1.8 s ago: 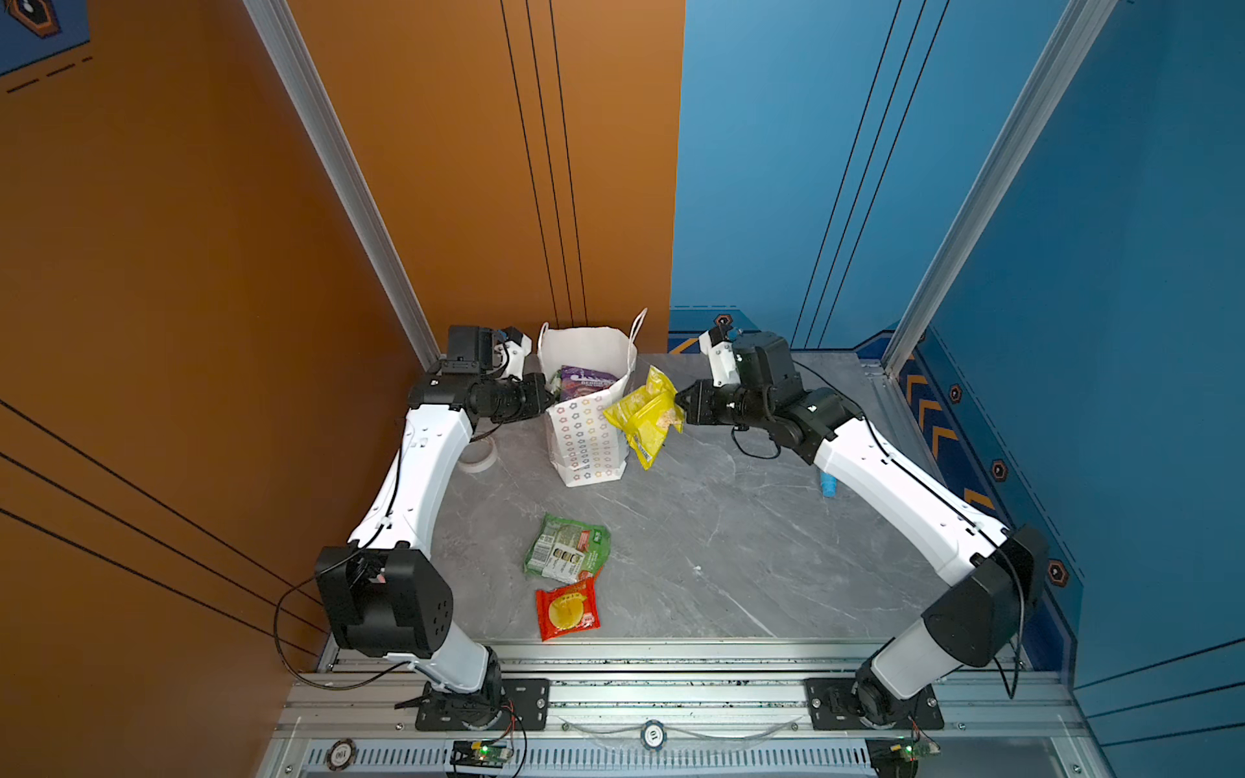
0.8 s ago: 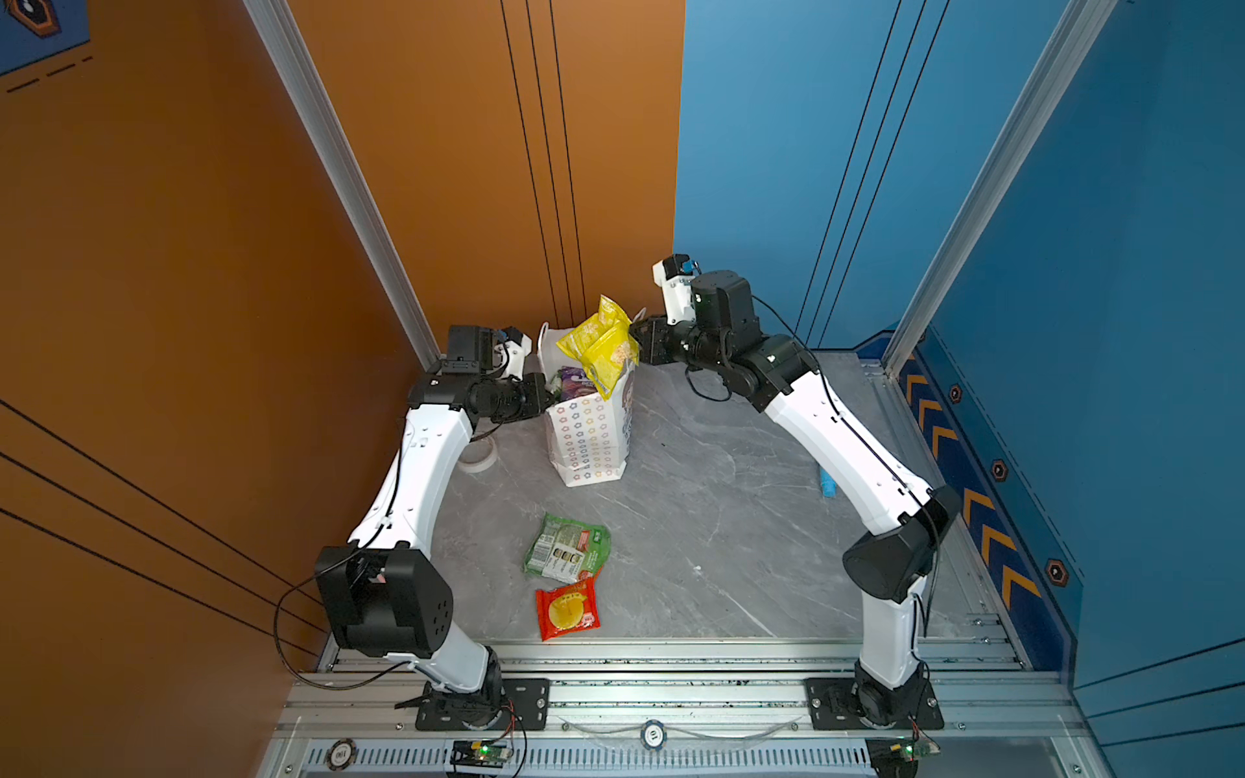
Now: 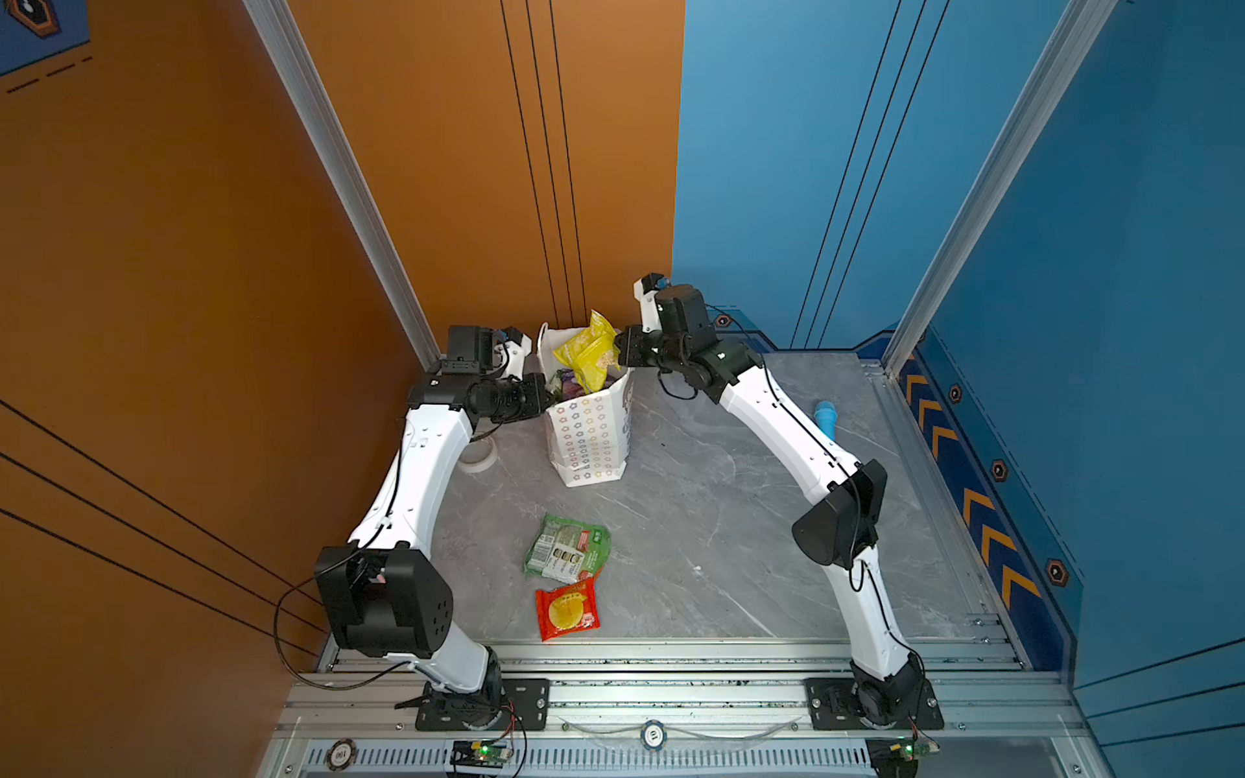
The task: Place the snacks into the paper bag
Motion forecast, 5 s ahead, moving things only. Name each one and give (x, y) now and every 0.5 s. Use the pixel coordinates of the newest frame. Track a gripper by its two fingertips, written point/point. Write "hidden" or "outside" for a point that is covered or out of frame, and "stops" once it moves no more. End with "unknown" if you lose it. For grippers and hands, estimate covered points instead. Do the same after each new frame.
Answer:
yellow snack bag: (588, 352) (574, 358) (574, 356) (579, 373) stops
green snack pouch: (568, 548) (568, 548) (568, 548) (568, 548) (568, 548) (568, 548) (568, 548) (568, 548) (566, 549) (567, 543) (584, 516)
robot's right gripper: (616, 340)/(617, 340) (605, 347)/(606, 347) (605, 343)/(606, 343) (592, 340)/(611, 346) (591, 350)/(612, 351) (636, 436)/(656, 434) (614, 526)/(634, 523) (606, 543)/(625, 541) (596, 539)/(613, 538) (602, 536)/(604, 536) (619, 495)/(620, 495)

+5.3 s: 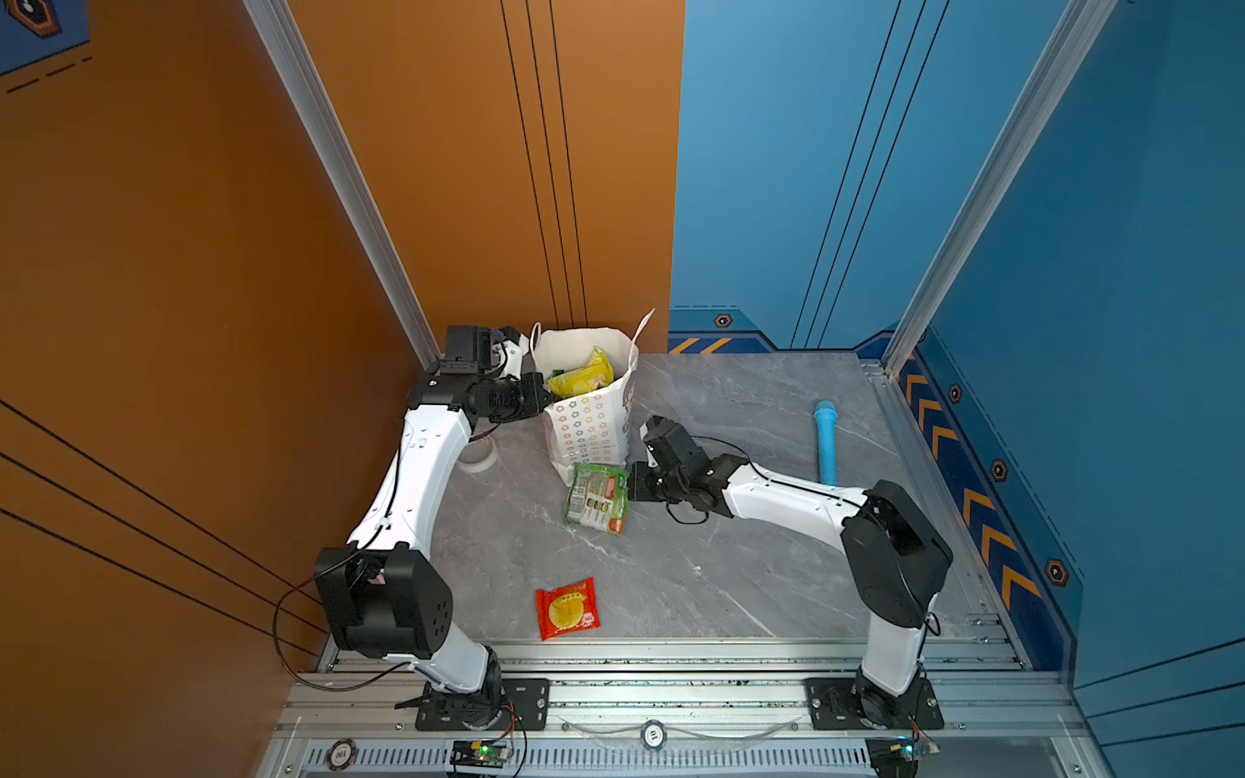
green snack pouch: (597, 496) (634, 472) (655, 439) (634, 396) (608, 371) (591, 352) (591, 352) (600, 347) (625, 333) (628, 338) (611, 358)
robot's right gripper: (628, 483)/(629, 483) (646, 462)/(647, 462) (657, 426)/(658, 426) (640, 381)/(642, 381) (605, 357)/(606, 357) (590, 335)/(592, 335) (604, 340)/(605, 340) (614, 337)/(615, 337) (632, 314)/(633, 314) (631, 323)/(632, 323) (614, 340)/(615, 340)

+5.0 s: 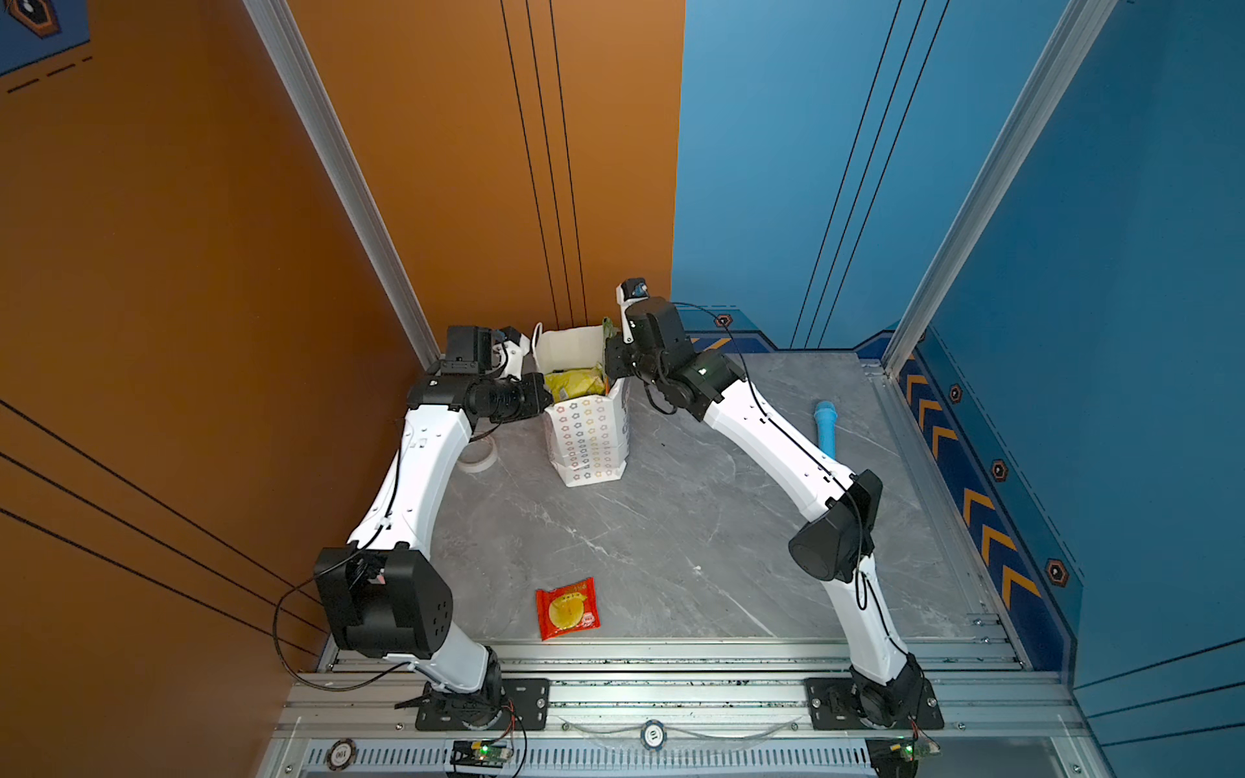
robot's right gripper: (614, 340)/(615, 340) (608, 335)/(609, 335) (614, 355)/(616, 355) (615, 366)/(617, 366) (584, 390)/(603, 383) (581, 379)/(603, 373) (581, 373)/(600, 368) (600, 406)/(620, 399) (624, 535)/(642, 530) (606, 582)/(624, 577) (593, 583)/(611, 578)

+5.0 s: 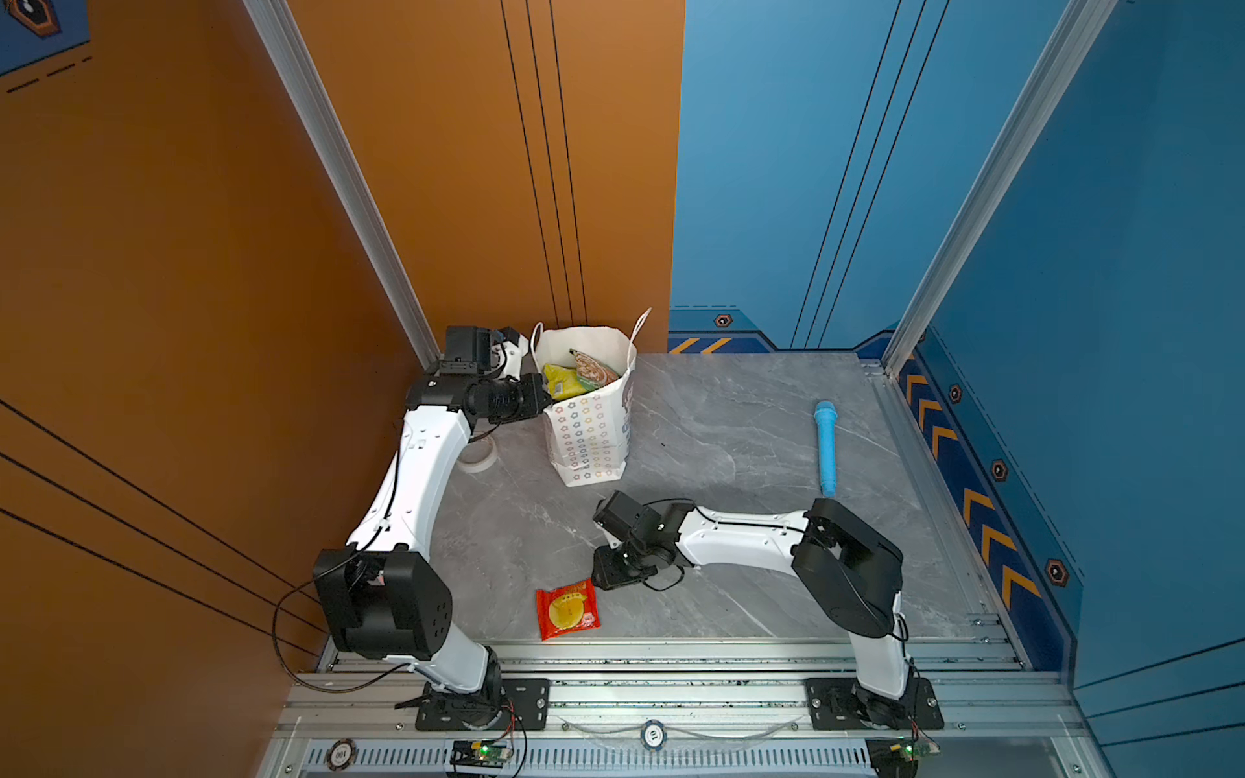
red snack packet: (566, 609) (566, 611) (565, 610) (566, 609) (566, 609) (571, 603) (589, 585) (630, 509) (630, 426) (597, 372) (573, 360)
robot's right gripper: (593, 583)/(611, 578) (586, 586)/(596, 584) (596, 577)/(597, 577) (628, 542)/(635, 542) (585, 572)/(599, 570) (578, 581)/(585, 580) (609, 559)/(610, 559) (645, 493)/(646, 494) (649, 407)/(650, 407) (609, 349)/(610, 349) (591, 336)/(592, 336)

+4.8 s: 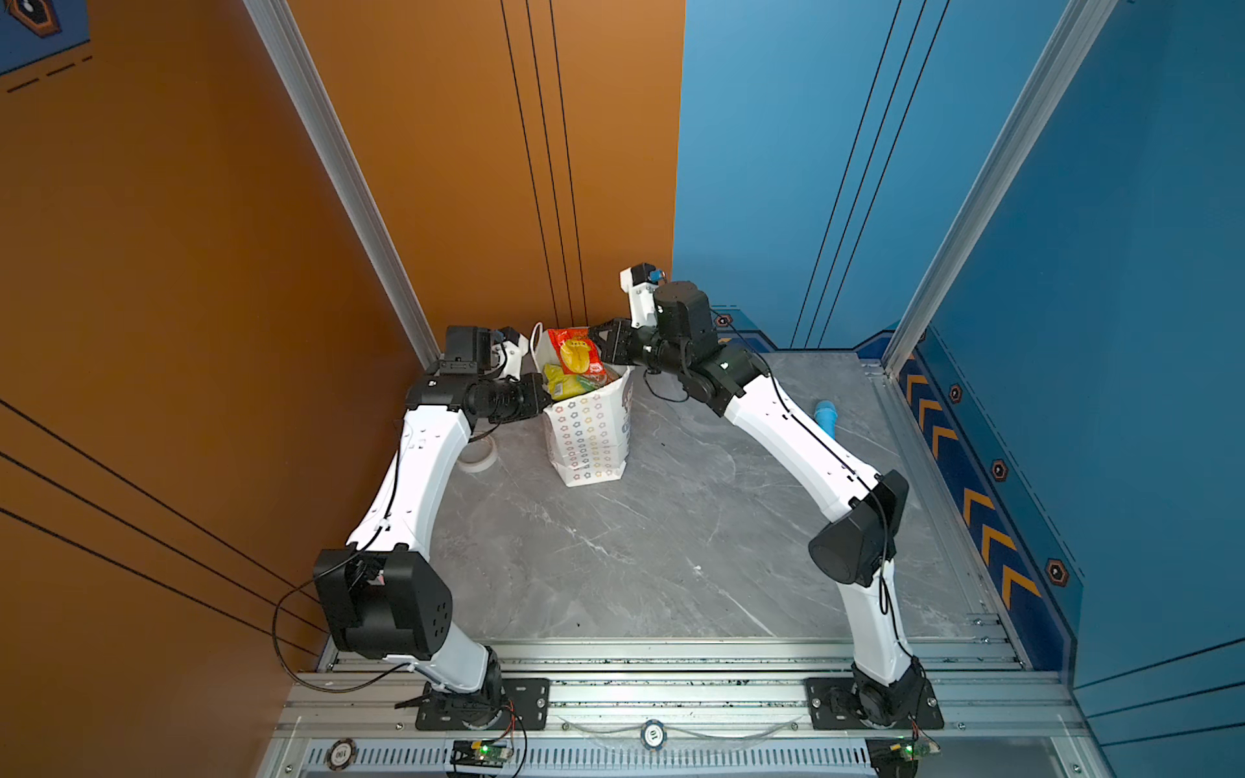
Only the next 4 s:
red snack packet: (576, 352) (568, 371) (565, 378) stops
robot's left gripper: (549, 400)/(550, 399) (549, 400)/(550, 399) (549, 400)/(550, 399) (549, 400)/(550, 399) (549, 400)/(551, 399) (526, 405)/(568, 395) (518, 406)/(562, 402) (487, 482)/(538, 469) (454, 503)/(503, 488)
robot's right gripper: (591, 332)/(592, 332) (584, 350)/(585, 350) (590, 329)/(609, 336) (629, 324)/(666, 324) (697, 435)/(745, 426) (728, 418)/(779, 415) (748, 428)/(799, 425) (804, 473)/(859, 478) (819, 474)/(869, 483)

